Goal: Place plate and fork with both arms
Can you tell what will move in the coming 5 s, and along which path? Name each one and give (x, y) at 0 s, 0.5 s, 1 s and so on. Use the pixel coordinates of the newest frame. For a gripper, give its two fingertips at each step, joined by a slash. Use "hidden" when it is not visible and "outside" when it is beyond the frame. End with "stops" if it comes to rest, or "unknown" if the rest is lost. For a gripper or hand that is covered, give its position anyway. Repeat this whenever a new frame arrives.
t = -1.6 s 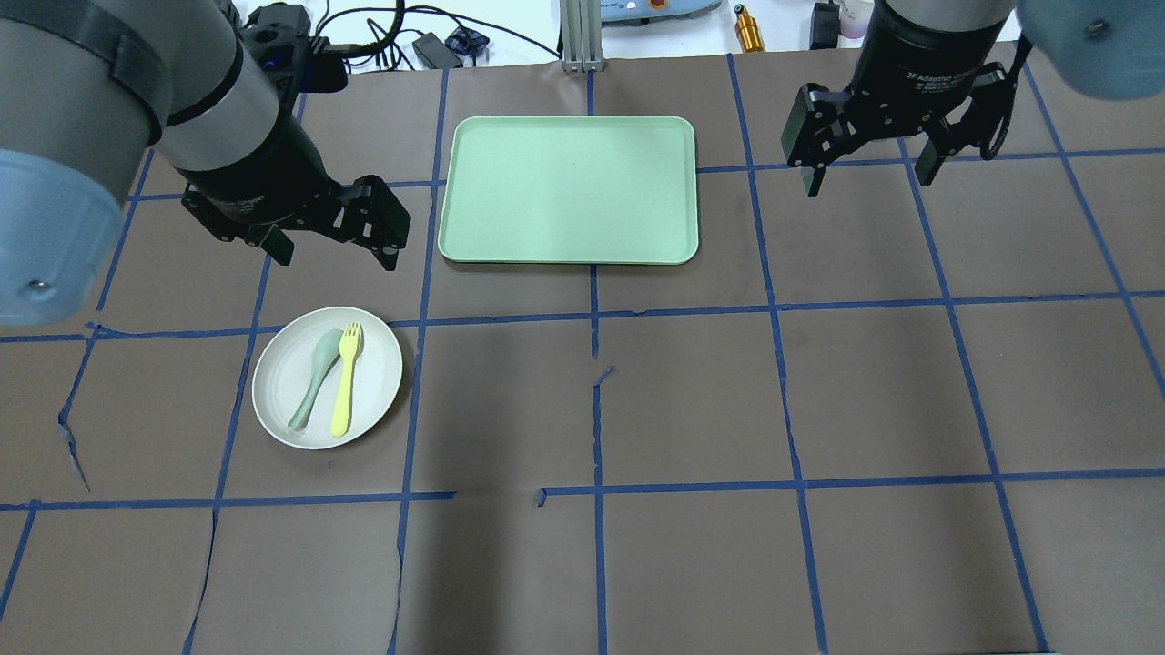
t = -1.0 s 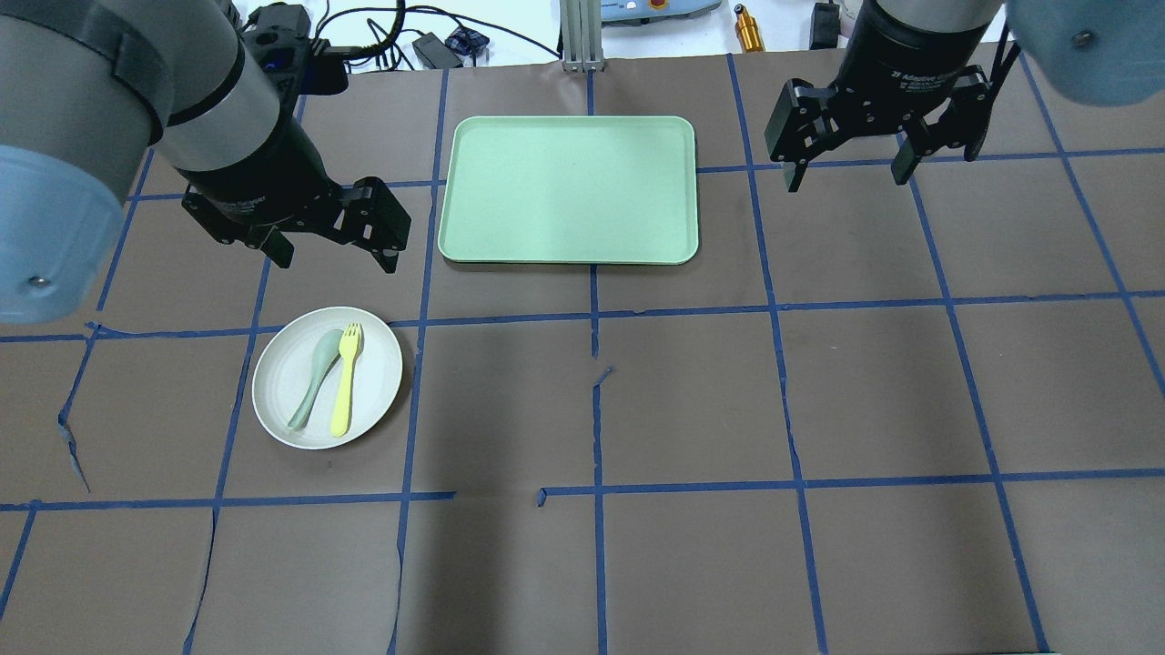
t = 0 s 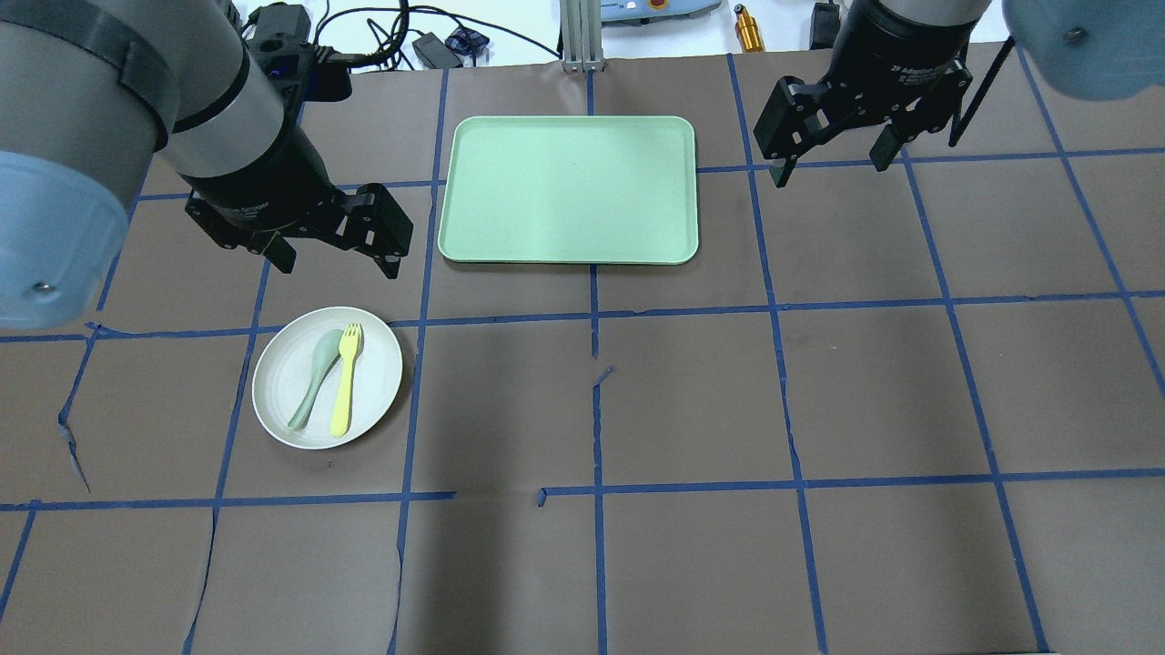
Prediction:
robot's left gripper: (295, 264)/(391, 267) (294, 263)/(390, 267) (294, 264)/(390, 267) (295, 265)/(391, 268) (295, 264)/(391, 267) (295, 264)/(391, 267) (295, 264)/(391, 267) (295, 265)/(391, 268) (297, 268)/(392, 271) (250, 286)/(331, 283) (213, 372)/(276, 369)

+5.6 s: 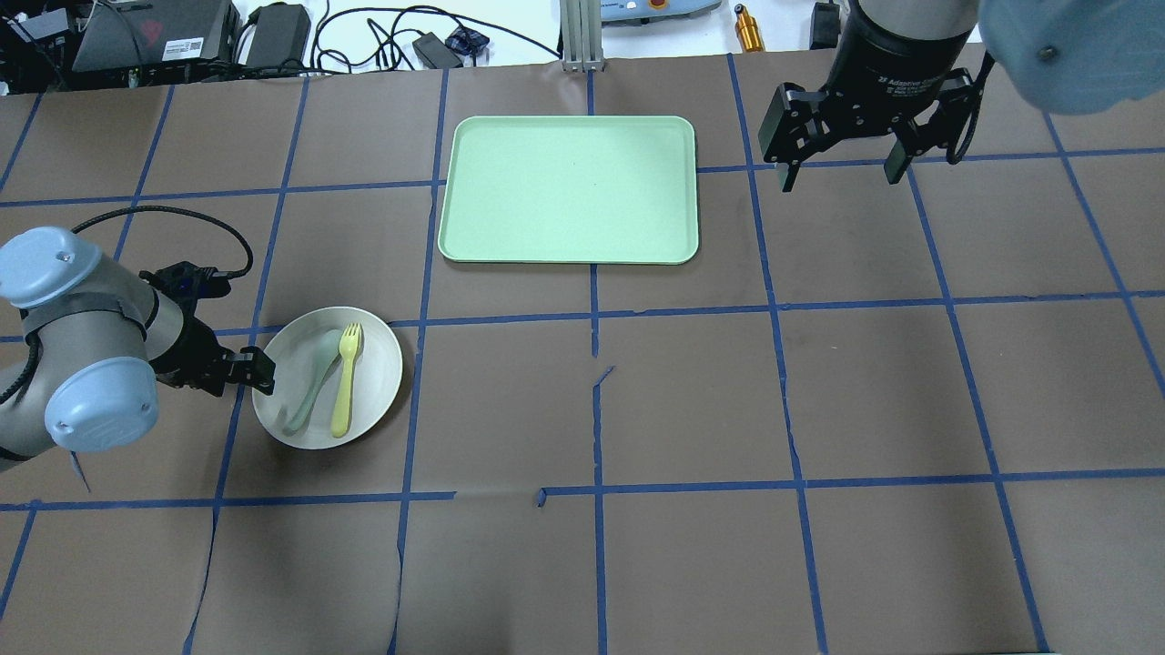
white round plate: (328, 377) (351, 346) (374, 315) (413, 280) (496, 233) (550, 200) stops
yellow plastic fork: (346, 378) (369, 348) (391, 317) (429, 283) (507, 237) (556, 206) stops
pale green spoon: (317, 378) (339, 350) (361, 321) (398, 288) (478, 241) (530, 209) stops
robot's left gripper: (222, 389)/(269, 386) (253, 388)/(261, 387) (268, 362)/(272, 362) (345, 285)/(347, 284) (445, 216)/(447, 215) (485, 212)/(487, 211) (464, 210)/(484, 204) (354, 216)/(422, 204) (304, 229)/(392, 214) (306, 244)/(398, 232) (307, 249)/(399, 237)
robot's right gripper: (789, 183)/(886, 176) (790, 183)/(888, 176) (790, 183)/(888, 176) (790, 184)/(888, 177) (790, 188)/(887, 181) (790, 190)/(888, 183) (790, 190)/(887, 183) (790, 190)/(887, 183) (789, 190)/(887, 183) (774, 180)/(870, 172) (642, 157)/(722, 146)

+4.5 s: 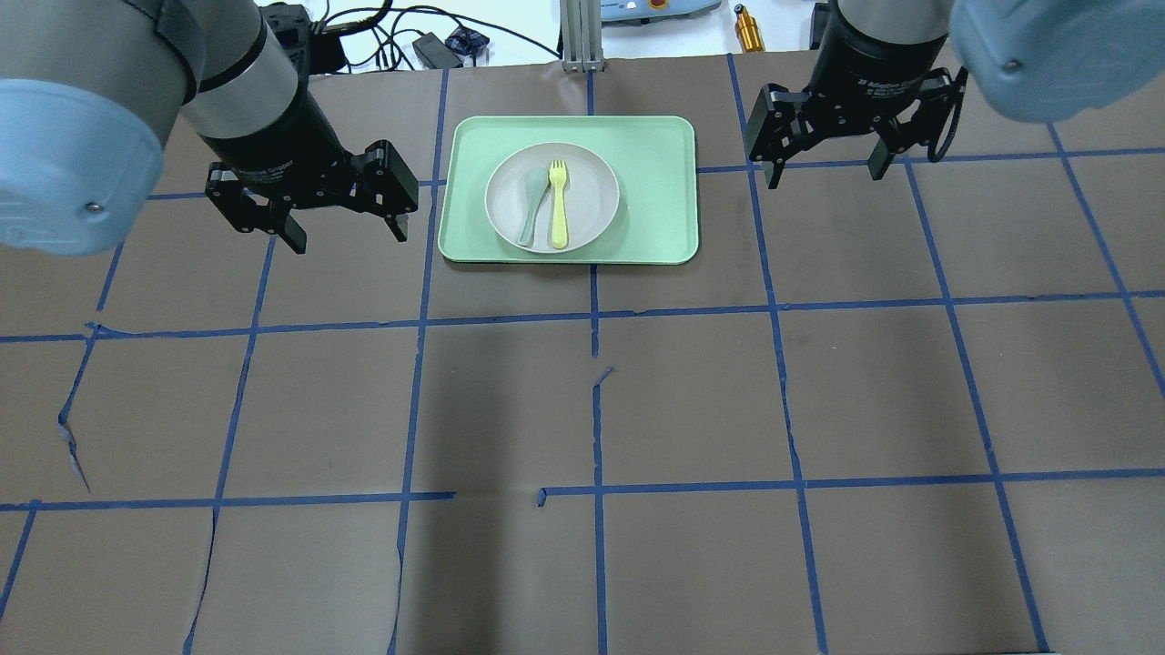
yellow plastic fork: (559, 204) (559, 204) (559, 204) (559, 204) (559, 204) (559, 204) (560, 196) (585, 184) (642, 176) (653, 182) (653, 191)
robot's right gripper: (772, 179)/(868, 171) (639, 156)/(719, 146) (551, 160)/(616, 155) (545, 203)/(599, 198) (551, 219)/(579, 217) (550, 225)/(576, 224) (557, 227)/(571, 226) (574, 190)/(590, 189) (646, 190)/(661, 190) (653, 213)/(668, 212) (648, 216)/(676, 213)

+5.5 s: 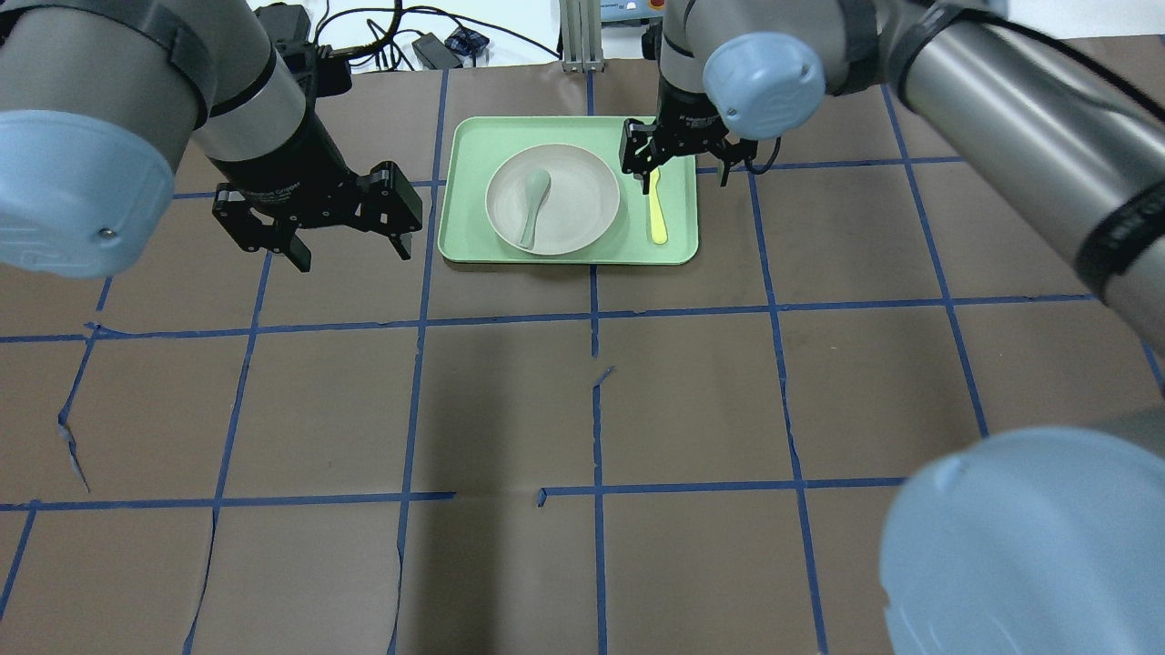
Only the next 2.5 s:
robot's right gripper: (653, 184)/(724, 177) (707, 175)/(801, 163) (729, 172)/(825, 162) stops

